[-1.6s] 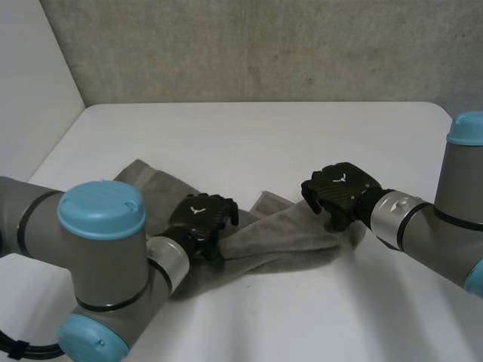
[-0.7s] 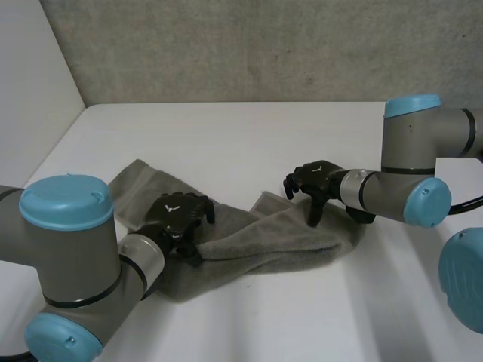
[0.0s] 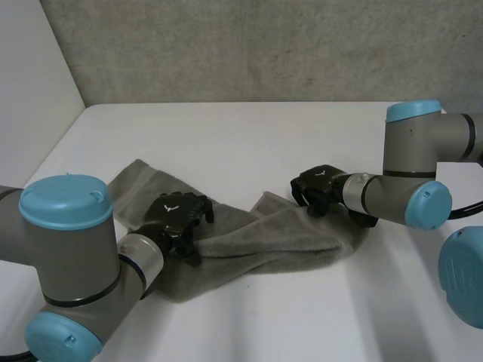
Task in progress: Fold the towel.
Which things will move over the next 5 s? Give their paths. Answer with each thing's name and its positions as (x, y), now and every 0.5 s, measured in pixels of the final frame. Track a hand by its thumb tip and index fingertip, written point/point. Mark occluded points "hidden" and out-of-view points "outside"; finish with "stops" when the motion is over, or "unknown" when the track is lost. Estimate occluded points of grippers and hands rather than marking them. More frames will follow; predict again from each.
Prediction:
gray towel: (229, 233) (235, 231) (241, 230) (247, 223) (255, 216) (256, 215) (225, 132) (236, 176) (238, 188) stops
left robot hand: (196, 263)/(210, 222) (185, 247)/(197, 208) (174, 231)/(184, 195) (155, 206)/(164, 179) (124, 171)/(131, 159) (107, 158)/(120, 146) (92, 55)/(103, 41) (119, 195)/(132, 181) (122, 226)/(136, 210) stops
right robot hand: (312, 213)/(303, 206) (343, 203)/(334, 195) (374, 193)/(365, 184) (396, 177)/(387, 167) (397, 159)/(388, 151) (364, 149)/(354, 141) (357, 60)/(345, 46) (337, 200)/(323, 189) (339, 256)/(318, 226) (349, 254)/(329, 225) (361, 243)/(344, 220)

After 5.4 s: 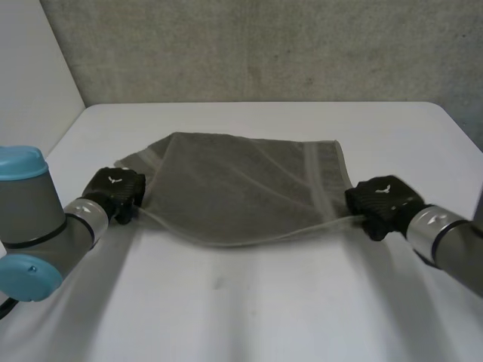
gray towel: (241, 187) (245, 188) (248, 189) (247, 207) (251, 219) (255, 203) (254, 203) (260, 207) (295, 211) (306, 213) (254, 214)
left robot hand: (125, 221)/(138, 207) (113, 218)/(125, 203) (101, 214)/(113, 199) (75, 233)/(89, 215) (119, 207)/(133, 193) (139, 178)/(150, 165) (142, 190)/(157, 152) (141, 209)/(161, 147) (141, 222)/(161, 155) (139, 228)/(159, 159) (137, 225)/(156, 155)
right robot hand: (370, 234)/(355, 216) (391, 215)/(379, 199) (412, 195)/(402, 183) (446, 202)/(435, 188) (405, 199)/(392, 183) (388, 172)/(377, 156) (392, 187)/(375, 151) (409, 206)/(386, 155) (454, 206)/(439, 174) (425, 199)/(410, 178) (213, 235)/(193, 213)

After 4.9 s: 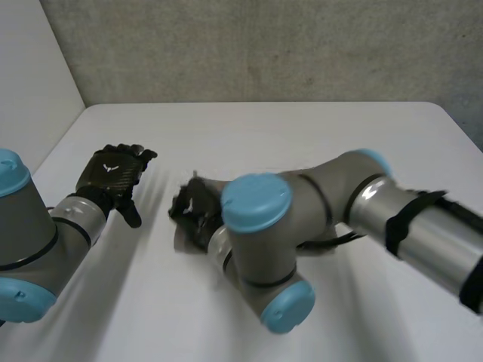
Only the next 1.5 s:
gray towel: (255, 213) (251, 215) (231, 215) (212, 215)
left robot hand: (136, 225)/(155, 155) (140, 227)/(160, 157) (137, 219)/(155, 147) (134, 212)/(149, 138)
right robot hand: (193, 237)/(177, 220) (293, 226)/(260, 182) (235, 232)/(208, 199) (177, 238)/(155, 217)

